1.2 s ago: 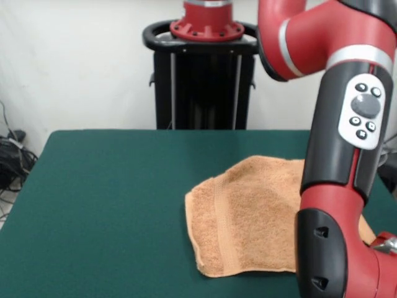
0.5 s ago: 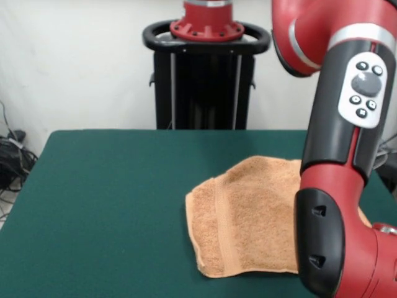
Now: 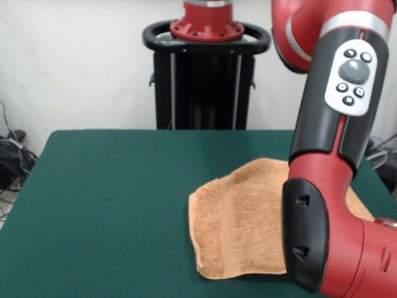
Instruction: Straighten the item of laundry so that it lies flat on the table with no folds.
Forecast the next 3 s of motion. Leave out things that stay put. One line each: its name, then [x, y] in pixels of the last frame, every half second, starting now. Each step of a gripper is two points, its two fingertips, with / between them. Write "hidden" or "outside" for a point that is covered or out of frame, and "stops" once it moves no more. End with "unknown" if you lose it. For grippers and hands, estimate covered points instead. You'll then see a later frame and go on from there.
orange towel: [284, 218] [295, 225] [302, 228] [307, 231] [310, 233] stops
gripper: [368, 240]/[368, 240] [385, 239]/[385, 239] [395, 237]/[395, 237] outside outside outside outside

